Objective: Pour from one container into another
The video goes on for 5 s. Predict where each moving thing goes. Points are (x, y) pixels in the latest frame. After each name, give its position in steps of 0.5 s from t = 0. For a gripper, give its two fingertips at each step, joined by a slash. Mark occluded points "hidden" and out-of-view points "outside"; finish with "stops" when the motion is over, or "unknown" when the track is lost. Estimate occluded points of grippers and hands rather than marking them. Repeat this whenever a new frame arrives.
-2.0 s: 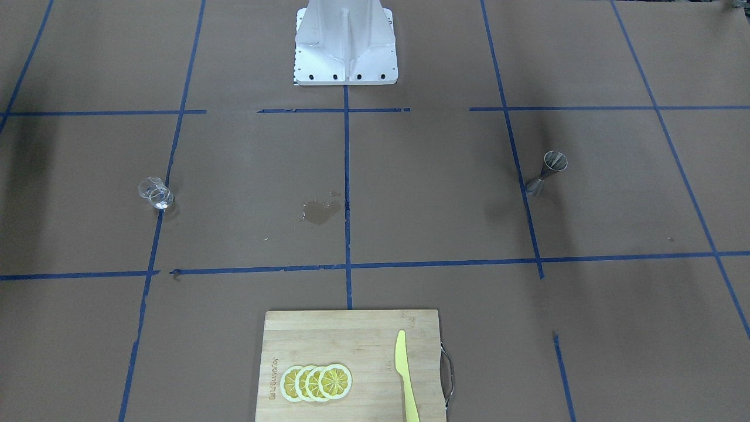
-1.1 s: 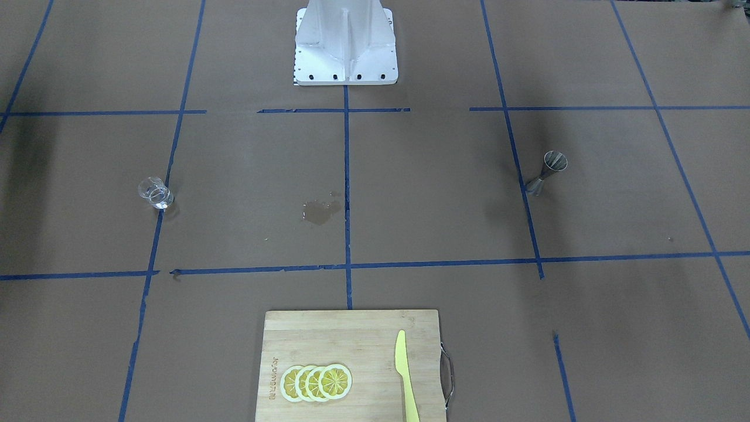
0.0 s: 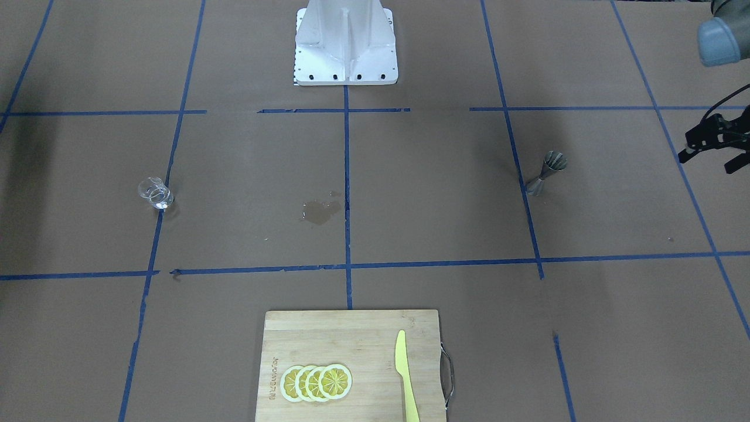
robot's left gripper: (725, 170)/(682, 160) (657, 166)/(618, 155) (601, 156)/(562, 147) (596, 152)/(554, 147) (584, 144)/(544, 141) (586, 142)/(546, 141) (578, 150)/(538, 150) (568, 159)/(529, 159) (568, 165)/(529, 167) (568, 170)/(530, 171) (565, 174)/(527, 175)

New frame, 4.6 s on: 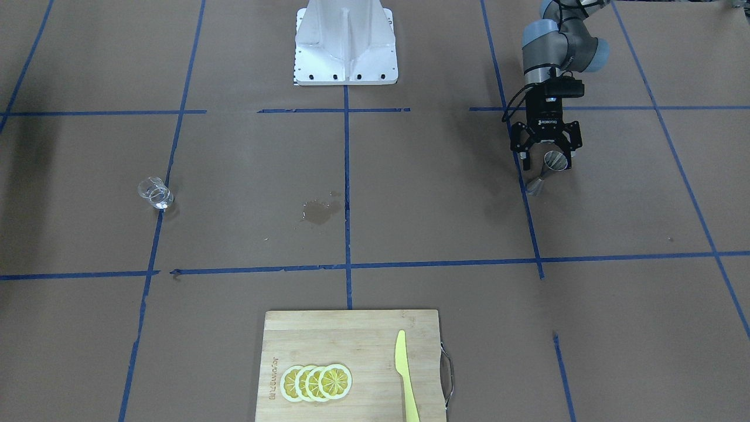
steel jigger: (547, 172) (547, 172) (547, 172) (547, 172) (547, 172) (547, 172) (547, 172) (548, 170) (548, 165) (544, 158) (539, 150)
robot's left gripper: (567, 171)/(529, 172) (565, 174)/(527, 175) (560, 176)/(523, 177) (560, 177)/(523, 179) (565, 181)/(528, 183) (564, 186)/(527, 188) (565, 190)/(532, 192) (554, 191)/(534, 191) (550, 189)/(541, 188) (547, 182)/(538, 181) (538, 175)/(529, 173)

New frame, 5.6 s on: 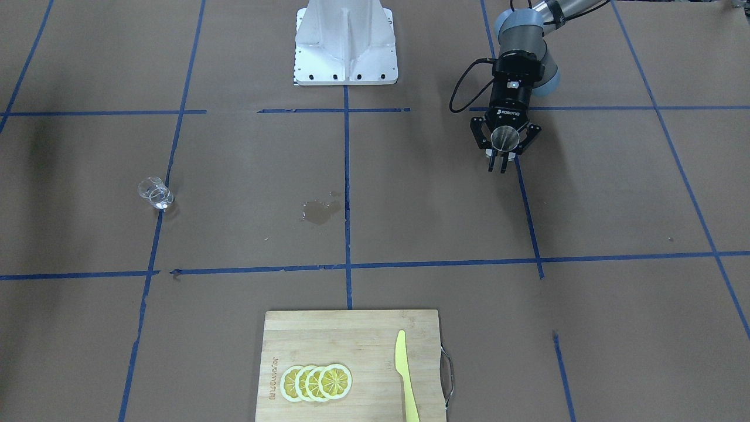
steel jigger: (500, 144) (493, 148) (486, 152) (480, 155) (479, 157) stops
robot's left gripper: (503, 173)/(494, 172) (494, 179)/(484, 177) (484, 185)/(474, 183) (478, 186)/(469, 184) (474, 190)/(464, 187) stops
robot's right gripper: outside outside (52, 173)/(4, 187) (125, 159)/(79, 170) (154, 152)/(108, 156) (167, 150)/(122, 152) (174, 160)/(132, 162) (180, 168)/(139, 170) (181, 180)/(140, 181) (174, 193)/(133, 193) (178, 200)/(137, 200)

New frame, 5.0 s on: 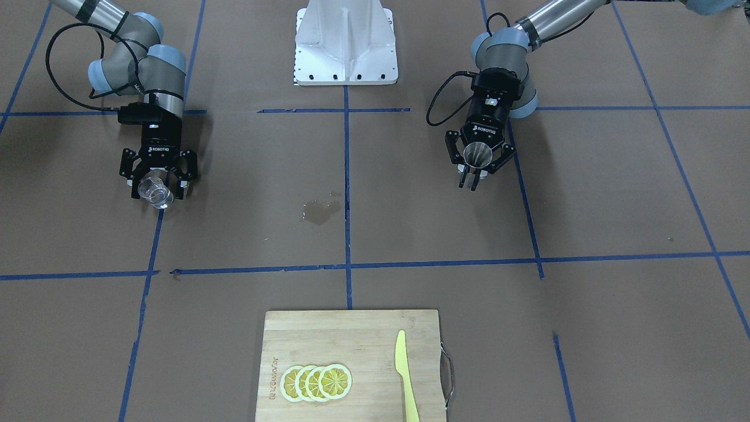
clear glass measuring cup: (157, 193) (161, 189) (165, 185) (172, 180) (197, 165) (222, 150) (250, 122) (278, 92) (300, 73) (306, 81) (312, 89)
steel jigger: (476, 161) (475, 160) (474, 160) (468, 159) (434, 159) (400, 158) (389, 154) (382, 149) (375, 145) (367, 143) (360, 141)
robot's left gripper: (473, 191)/(463, 188) (473, 190)/(463, 188) (472, 190)/(463, 187) (468, 190)/(459, 187) (447, 195)/(438, 192) (397, 188)/(389, 184) (370, 173)/(363, 167) (369, 170)/(363, 164) (363, 168)/(357, 162) (354, 164)/(348, 158) (345, 163)/(339, 158)
robot's right gripper: (178, 200)/(137, 200) (177, 205)/(142, 205) (174, 207)/(151, 208) (186, 195)/(161, 197) (204, 181)/(178, 184) (237, 167)/(211, 170) (282, 128)/(257, 133) (311, 95)/(286, 100) (320, 85)/(294, 88) (330, 91)/(304, 93) (329, 107)/(304, 109)

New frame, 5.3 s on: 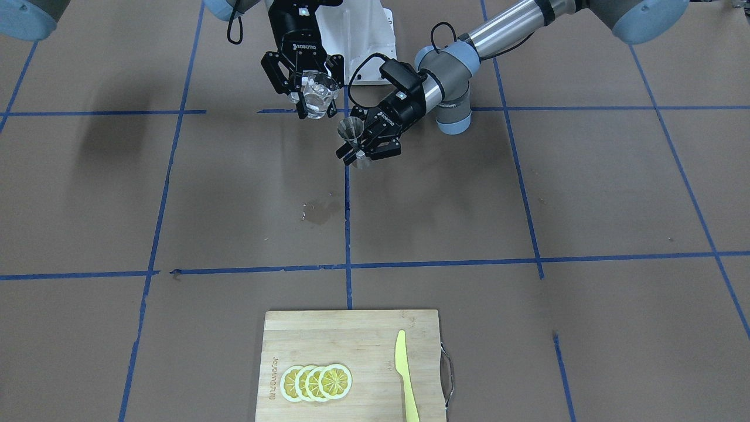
robot's right gripper: (333, 112)/(308, 114) (331, 113)/(307, 113) (329, 111)/(306, 110) (325, 108)/(303, 106) (324, 108)/(303, 105) (325, 107)/(306, 104) (326, 107)/(307, 104) (324, 110)/(306, 106) (319, 114)/(302, 110) stops

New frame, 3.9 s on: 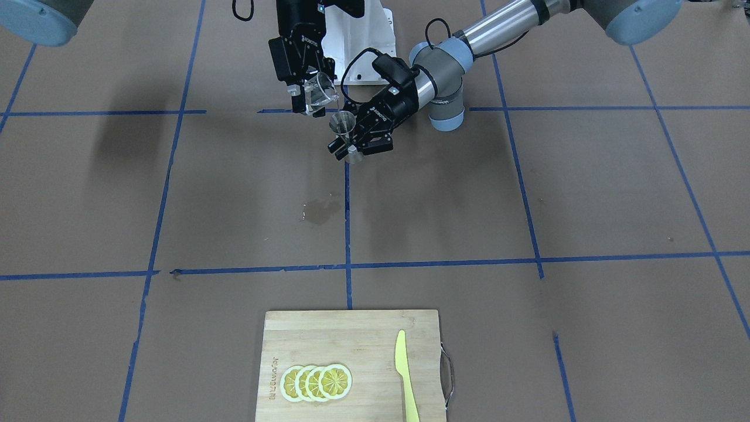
clear glass measuring cup: (319, 94) (319, 95) (319, 96) (319, 97) (318, 98) (318, 98) (318, 96) (318, 92) (311, 90) (288, 92) (266, 100)
steel jigger: (347, 135) (346, 134) (346, 133) (346, 132) (346, 132) (346, 132) (347, 132) (348, 132) (358, 134) (388, 139) (449, 144)
robot's left gripper: (334, 158)/(328, 152) (333, 156)/(327, 151) (333, 156)/(327, 150) (333, 156)/(328, 150) (333, 156)/(327, 150) (333, 156)/(327, 150) (334, 156)/(328, 151) (334, 155)/(328, 149) (339, 156)/(333, 150) (369, 162)/(362, 156) (437, 175)/(428, 170)
robot's right gripper: (320, 113)/(303, 109) (319, 115)/(302, 111) (317, 116)/(302, 111) (315, 116)/(302, 111) (314, 117)/(302, 112) (314, 117)/(301, 112) (316, 117)/(301, 112) (323, 116)/(303, 113) (326, 108)/(302, 105) (309, 108)/(280, 108) (283, 121)/(253, 122)

